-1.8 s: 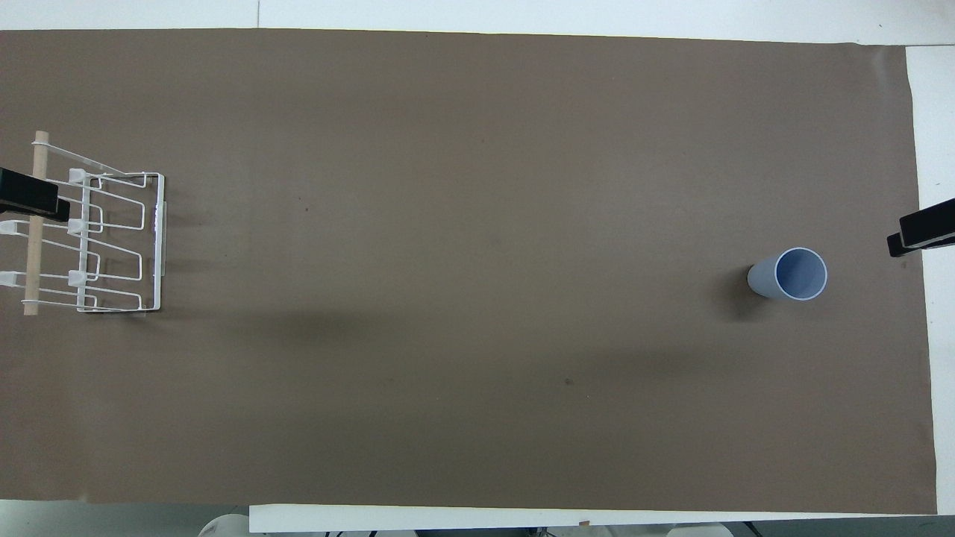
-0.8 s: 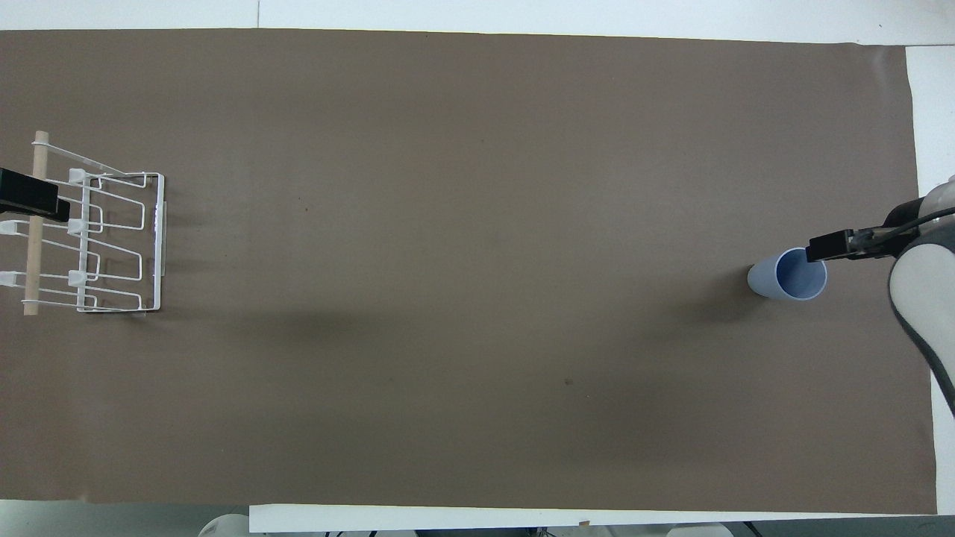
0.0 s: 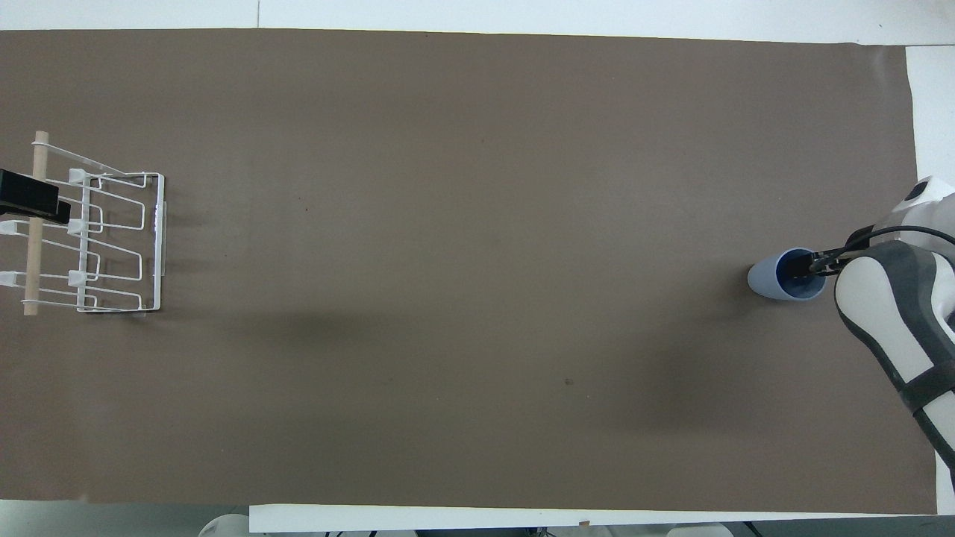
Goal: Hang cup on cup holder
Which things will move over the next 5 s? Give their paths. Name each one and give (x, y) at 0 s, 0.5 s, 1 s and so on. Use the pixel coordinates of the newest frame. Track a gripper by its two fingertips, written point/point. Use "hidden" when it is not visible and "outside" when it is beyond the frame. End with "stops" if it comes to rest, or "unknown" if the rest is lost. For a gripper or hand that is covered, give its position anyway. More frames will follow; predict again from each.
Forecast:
blue plastic cup: (788, 274) (787, 274) (739, 264) (592, 236) (430, 236) (370, 257) (364, 260) stops
robot's left gripper: (57, 211)/outside (56, 219)/outside (74, 216)/outside (178, 197)/(134, 268) (255, 191)/(237, 277) (335, 203)/(324, 284) (352, 215)/(343, 291) (355, 223)/(346, 296) (353, 233)/(345, 295) (349, 243)/(342, 288) (347, 243)/(340, 288)
robot's right gripper: (838, 264)/(787, 270) (809, 272)/(796, 273) (762, 259)/(760, 259) (590, 244)/(588, 243) (449, 253)/(447, 252) (389, 277)/(386, 275) (386, 280)/(384, 278) (387, 279)/(384, 277) (387, 279)/(384, 277) (383, 280)/(381, 279) (412, 282)/(381, 259)

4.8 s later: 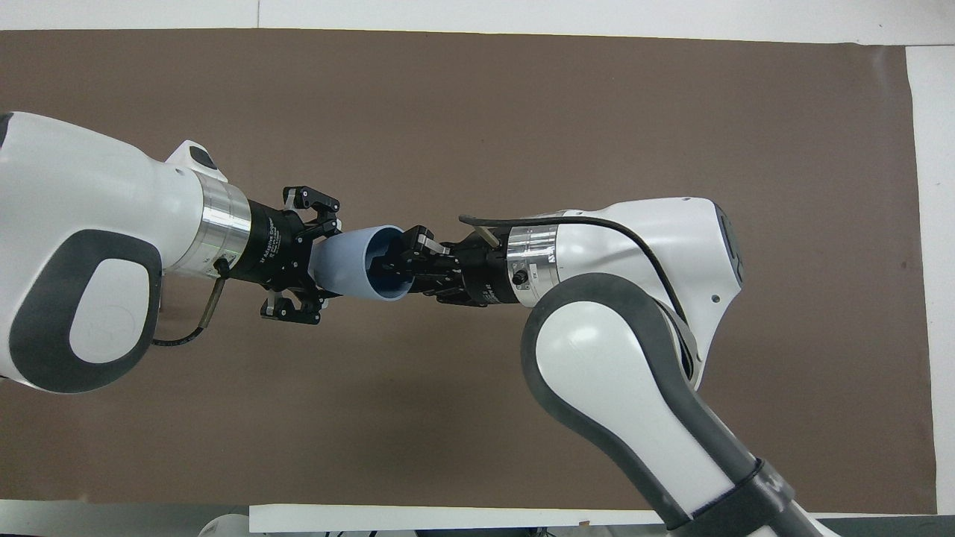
blue plastic cup: (358, 264) (355, 264) (249, 270) hidden (15, 170) (7, 165) (2, 146) (15, 143) (29, 146) (55, 163) (107, 189)
robot's left gripper: (347, 243)/(340, 288) (340, 241)/(332, 286) (219, 247)/(209, 289) (62, 205)/(48, 248) outside outside outside outside outside (5, 128)/outside (15, 108)/(2, 172)
robot's right gripper: (395, 283)/(375, 270) (542, 260)/(502, 226) (747, 249)/(692, 232) (926, 230)/(843, 220) outside/(895, 233) outside/(885, 243) (943, 248)/(856, 249) stops

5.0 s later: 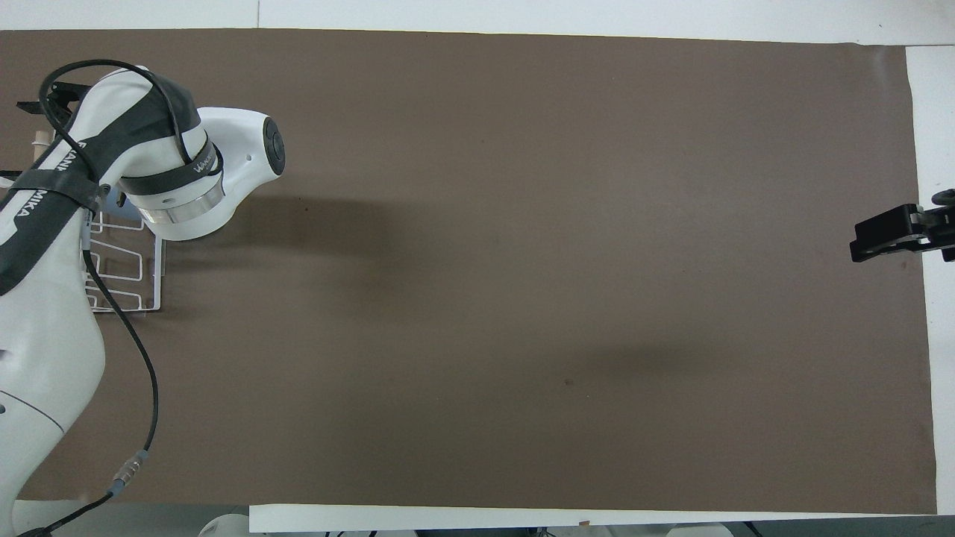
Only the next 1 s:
robot's left gripper: (16, 109)/(2, 173) (18, 124)/outside (60, 156)/(7, 211)

